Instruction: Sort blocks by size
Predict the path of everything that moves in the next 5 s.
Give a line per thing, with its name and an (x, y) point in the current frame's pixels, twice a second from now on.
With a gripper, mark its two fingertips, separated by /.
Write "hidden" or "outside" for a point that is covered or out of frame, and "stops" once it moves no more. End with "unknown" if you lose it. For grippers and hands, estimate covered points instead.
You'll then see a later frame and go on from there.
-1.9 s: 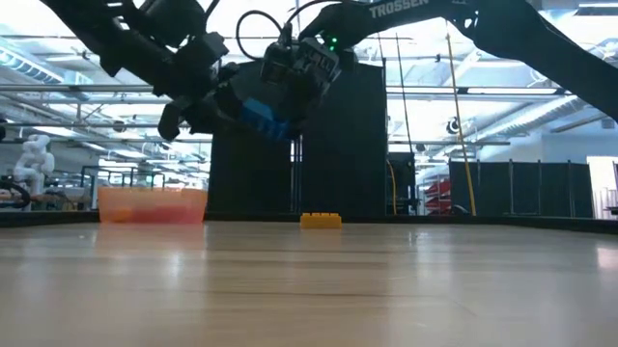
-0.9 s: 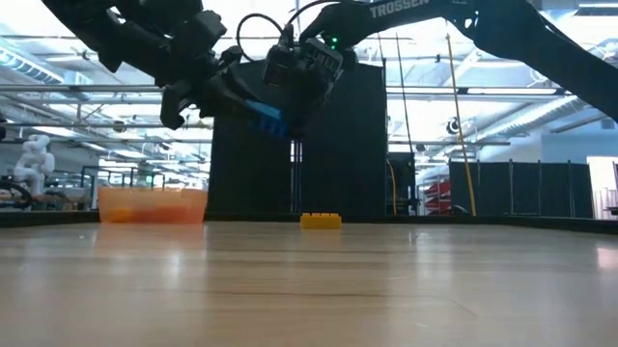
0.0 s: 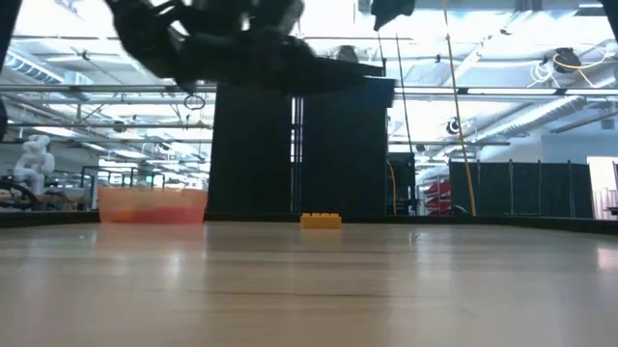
long blue block: (365, 93) (497, 47) (591, 36) (597, 70) (543, 121) (525, 109) hidden hidden hidden hidden hidden
robot's left gripper: (361, 80)/(360, 79) (481, 27)/(484, 21) outside outside (538, 118)/(540, 115) (515, 92)/(513, 91) (597, 12)/(597, 8) outside outside outside outside
robot's right gripper: (374, 16)/(375, 31) outside outside outside/(429, 11) (529, 73)/(529, 86) (591, 131)/(586, 139) (499, 31)/(506, 47) (476, 0)/(483, 24) (470, 8)/(478, 32) (470, 9)/(478, 32) (469, 30)/(477, 46)

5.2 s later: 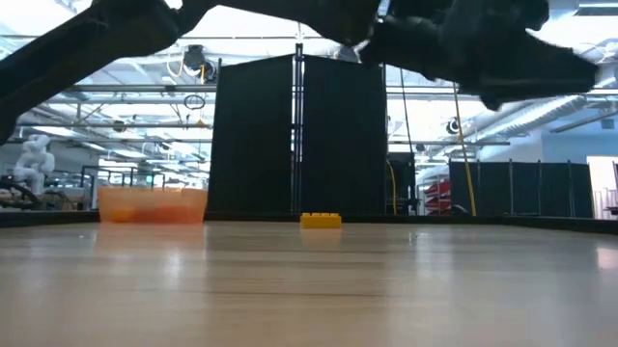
long yellow block: (321, 221) (321, 221) (321, 221) (321, 221) (321, 221) (321, 221) (321, 221) (321, 221) (323, 221) (346, 203) (383, 166)
robot's left gripper: (602, 73)/(604, 59) (486, 120)/(484, 115) (411, 149)/(409, 145) (357, 116)/(355, 112) (321, 126)/(320, 122) (318, 184)/(318, 183) (303, 201)/(307, 200) (305, 220)/(312, 222) (307, 223)/(310, 225) (321, 215)/(321, 218) (376, 162)/(376, 163)
robot's right gripper: (463, 44)/(471, 56) (461, 44)/(470, 53) (463, 47)/(471, 54) (462, 32)/(471, 42) (469, 63)/(478, 70) (464, 77)/(473, 84) (462, 76)/(471, 82) (461, 74)/(469, 81) (460, 91)/(468, 96) (441, 134)/(444, 141) (432, 151)/(428, 154)

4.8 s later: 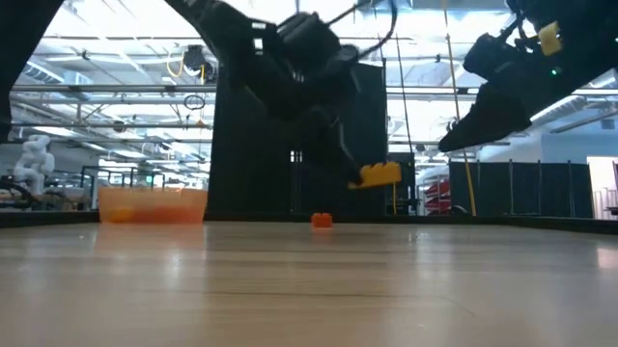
long yellow block: (375, 175) (396, 152) (401, 145) (418, 142) (507, 125) (616, 52) hidden hidden hidden hidden hidden
robot's left gripper: (357, 181)/(356, 183) (382, 156)/(381, 157) (388, 149)/(388, 149) (386, 152)/(387, 150) (328, 140)/(326, 137) (319, 126)/(315, 123) (335, 150)/(330, 147) (342, 149)/(338, 147) (342, 149)/(339, 147) (337, 154)/(333, 153) (335, 156)/(331, 155)
robot's right gripper: (442, 147)/(442, 151) (428, 142)/(416, 146) (412, 148)/(407, 151) (414, 147)/(411, 150) (526, 137)/(511, 148) outside outside outside outside outside outside

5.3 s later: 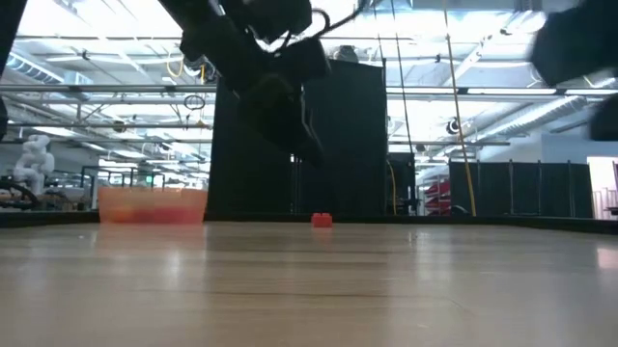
robot's left gripper: (327, 163)/(323, 165) (292, 183)/(291, 189) (306, 170)/(314, 172) (314, 206)/(321, 207) (316, 213)/(324, 215) (319, 207)/(328, 209) (312, 208)/(323, 210) (317, 207)/(328, 209) (312, 211)/(322, 214) (309, 216)/(317, 218) (323, 212)/(325, 216)
robot's right gripper: outside (405, 171)/(411, 182) (382, 171)/(395, 179) (388, 146)/(396, 158) (389, 146)/(397, 157) (390, 145)/(398, 156) (391, 145)/(398, 157) (392, 143)/(399, 156) stops

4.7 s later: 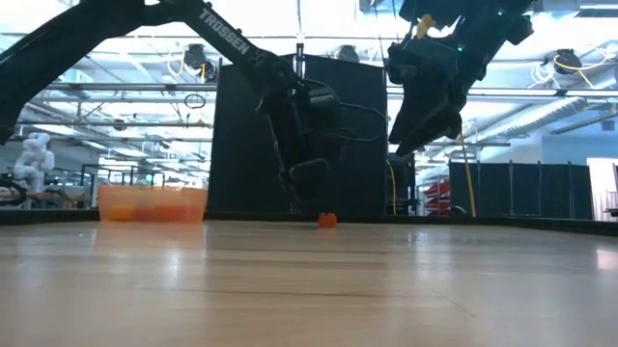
robot's left gripper: (308, 216)/(313, 219) (322, 212)/(323, 217) (295, 214)/(293, 219) (266, 191)/(265, 191) (261, 202)/(261, 203) (266, 202)/(267, 202) stops
robot's right gripper: (392, 143)/(399, 156) (395, 141)/(401, 154) (385, 151)/(394, 157) (363, 172)/(363, 172) (349, 210)/(349, 210) (336, 215)/(336, 215) (340, 214)/(340, 214) (341, 213)/(341, 213) (340, 205)/(340, 205) (346, 215)/(346, 215) (341, 225)/(341, 225)

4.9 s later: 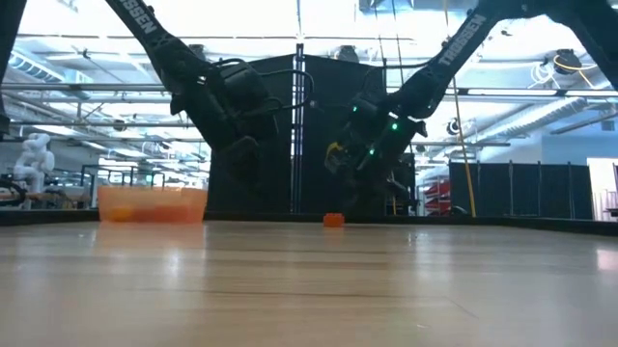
small red block: (333, 221) (323, 221) (283, 221) (283, 221) (281, 221) (280, 221) (249, 205) (221, 156) (195, 167) (172, 204) (172, 208)
robot's left gripper: (268, 201)/(269, 202) (266, 202)/(267, 203) (260, 206)/(261, 207) (283, 198)/(277, 206) (290, 223)/(280, 233) (280, 234)/(275, 237) (251, 216)/(250, 217) (222, 162)/(223, 163) (186, 151)/(192, 152) (168, 168)/(177, 170) (178, 155)/(187, 155)
robot's right gripper: (343, 215)/(343, 215) (335, 231)/(335, 231) (313, 224)/(313, 224) (325, 188)/(325, 188) (332, 177)/(332, 177) (333, 178)/(333, 178) (325, 130)/(325, 130) (332, 94)/(332, 94) (335, 107)/(335, 107) (338, 113)/(338, 113) (339, 114)/(339, 114)

